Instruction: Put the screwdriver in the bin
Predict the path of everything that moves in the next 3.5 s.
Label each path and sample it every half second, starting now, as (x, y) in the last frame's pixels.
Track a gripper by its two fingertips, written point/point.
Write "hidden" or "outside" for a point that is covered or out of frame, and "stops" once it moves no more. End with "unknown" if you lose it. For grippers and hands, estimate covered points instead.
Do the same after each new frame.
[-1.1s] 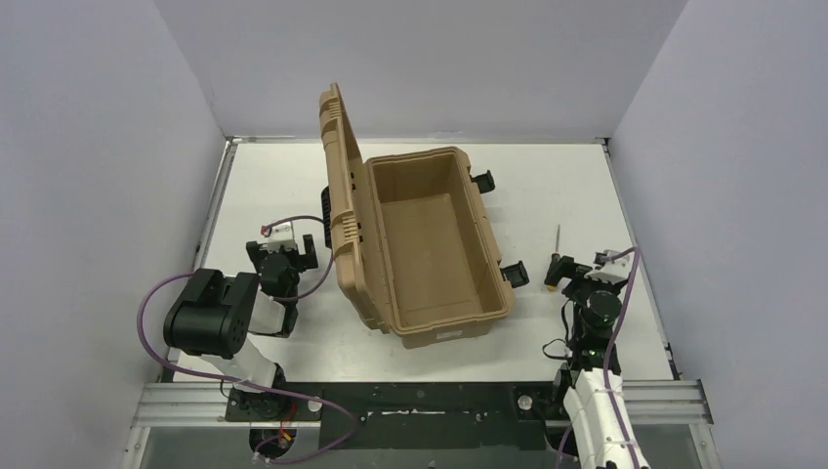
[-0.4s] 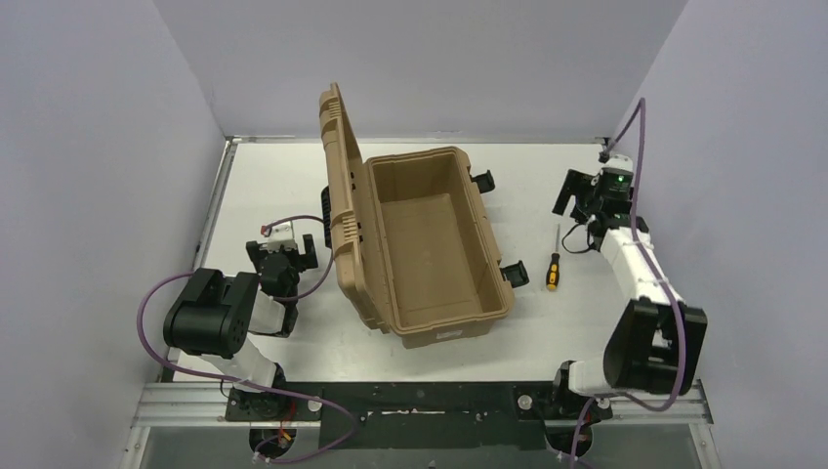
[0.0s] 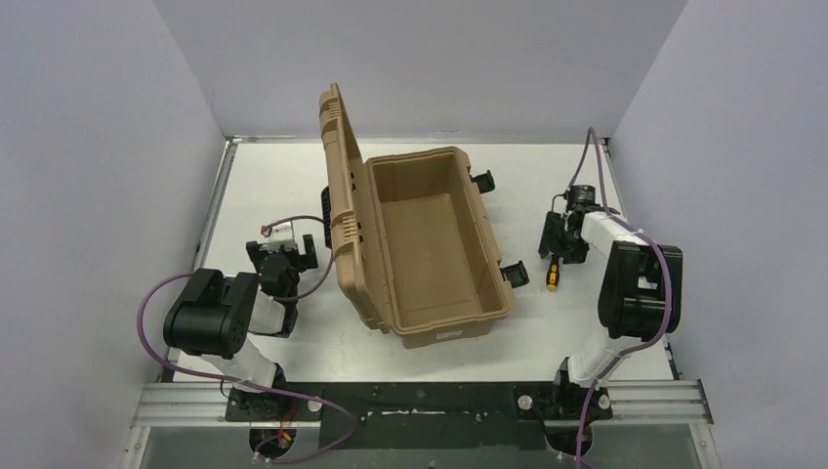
screwdriver with yellow and black handle: (554, 262) (558, 232) (518, 170) (453, 224) (432, 260) stops
right gripper: (542, 255)/(569, 260) (552, 232)/(564, 234) (513, 170)/(523, 171) (449, 225)/(459, 223) (428, 263)/(438, 260) (422, 242)/(457, 238) (460, 201)/(509, 205) (540, 224)/(582, 238)

